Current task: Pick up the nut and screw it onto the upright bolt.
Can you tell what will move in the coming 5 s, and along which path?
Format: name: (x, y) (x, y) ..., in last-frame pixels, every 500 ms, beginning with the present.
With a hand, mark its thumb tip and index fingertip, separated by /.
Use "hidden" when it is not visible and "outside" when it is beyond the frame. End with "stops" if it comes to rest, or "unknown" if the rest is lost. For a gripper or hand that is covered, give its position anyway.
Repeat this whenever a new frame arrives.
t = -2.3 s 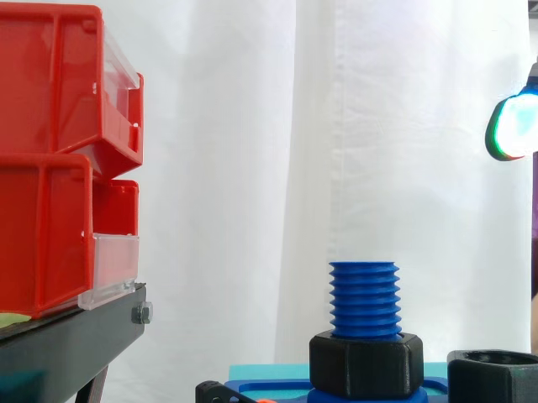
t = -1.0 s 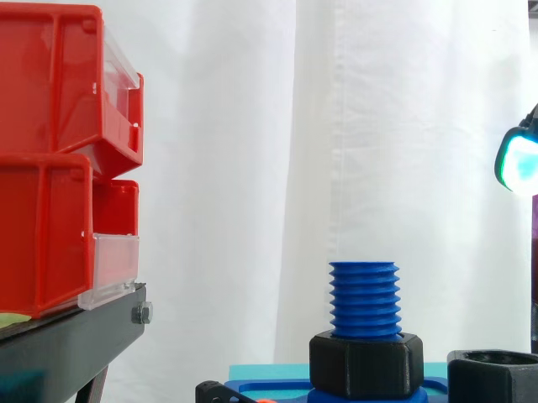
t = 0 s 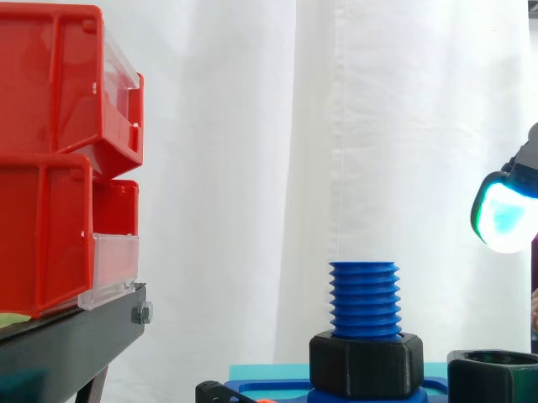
robot hand with glowing fingertips: (536, 185)/(504, 249) (536, 208)/(489, 273) (536, 237)/(475, 303) (536, 261)/(462, 327) (536, 262)/(457, 329) (536, 264)/(451, 331) (536, 272)/(452, 337) (536, 286)/(457, 346) (536, 306)/(459, 353) (536, 334)/(467, 358) (536, 358)/(473, 363)

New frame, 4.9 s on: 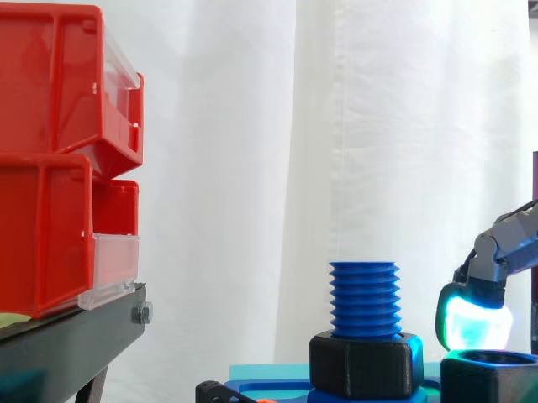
black hex nut: (495, 382) (495, 382) (499, 382) (503, 381) (520, 377) (531, 311) (497, 229) (435, 149) (377, 179) (373, 201) (368, 224)
robot hand with glowing fingertips: (536, 357)/(473, 363) (536, 361)/(471, 365) (536, 363)/(485, 371) (536, 365)/(496, 375) (536, 363)/(513, 374) (536, 294)/(522, 318) (520, 211)/(481, 247) (491, 128)/(409, 176) (425, 166)/(361, 200) (421, 191)/(357, 221) (418, 215)/(353, 242)

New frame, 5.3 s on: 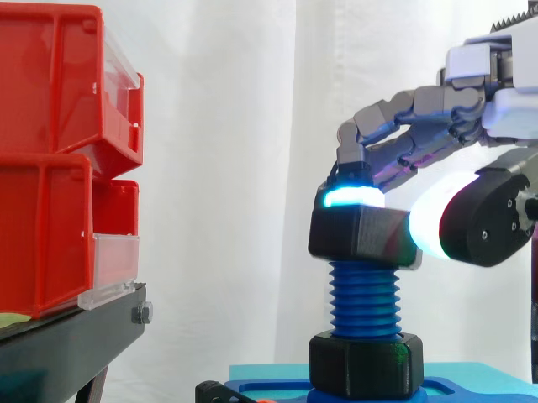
black hex nut: (366, 238) (364, 248) (363, 258) (361, 263) (360, 261) (360, 261) (360, 261) (360, 261) (363, 261) (366, 261) (366, 266)
robot hand with glowing fingertips: (415, 230)/(351, 254) (412, 240)/(349, 263) (409, 251)/(348, 271) (405, 253)/(345, 279) (398, 232)/(336, 282) (388, 160)/(312, 272) (381, 116)/(298, 260) (370, 92)/(301, 249) (372, 81)/(309, 249) (380, 118)/(320, 260) (394, 163)/(356, 286)

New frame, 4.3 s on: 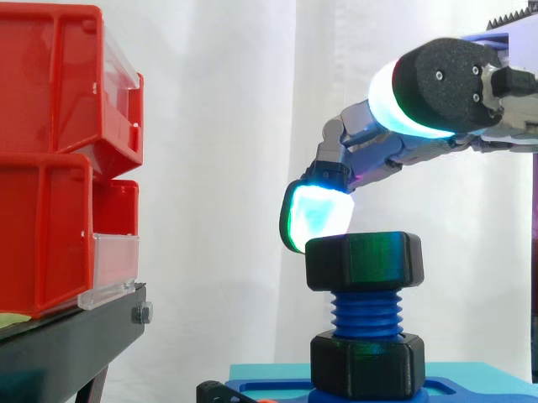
black hex nut: (365, 261) (367, 261) (364, 274) stops
robot hand with glowing fingertips: (375, 99)/(314, 252) (388, 147)/(330, 271) (403, 186)/(395, 307) (392, 147)/(362, 272) (382, 108)/(329, 237) (369, 71)/(300, 215) (356, 34)/(274, 202) (351, 97)/(279, 245) (354, 152)/(291, 266) (362, 195)/(321, 289) (365, 206)/(357, 302)

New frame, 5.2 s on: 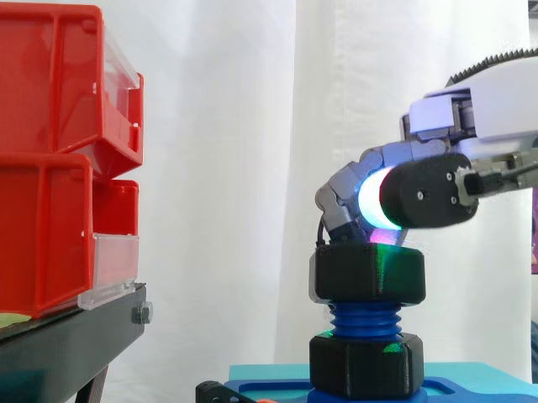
robot hand with glowing fingertips: (364, 201)/(370, 302) (355, 148)/(294, 264) (344, 83)/(262, 226) (356, 80)/(268, 236) (366, 116)/(291, 263) (368, 133)/(299, 266) (362, 148)/(319, 270) (360, 159)/(350, 275) (360, 148)/(370, 267) (352, 110)/(297, 233) (352, 98)/(272, 234)

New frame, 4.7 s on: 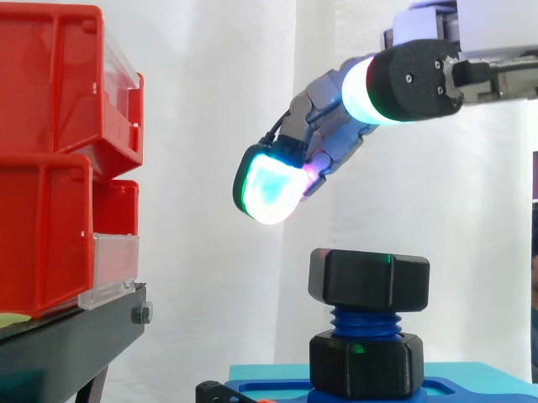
robot hand with glowing fingertips: (348, 94)/(265, 219) (354, 100)/(276, 243) (361, 112)/(290, 262) (367, 134)/(304, 270) (379, 173)/(331, 286) (393, 210)/(369, 303) (391, 200)/(367, 289) (369, 153)/(289, 251) (355, 129)/(249, 243) (379, 156)/(270, 275) (393, 188)/(295, 291)

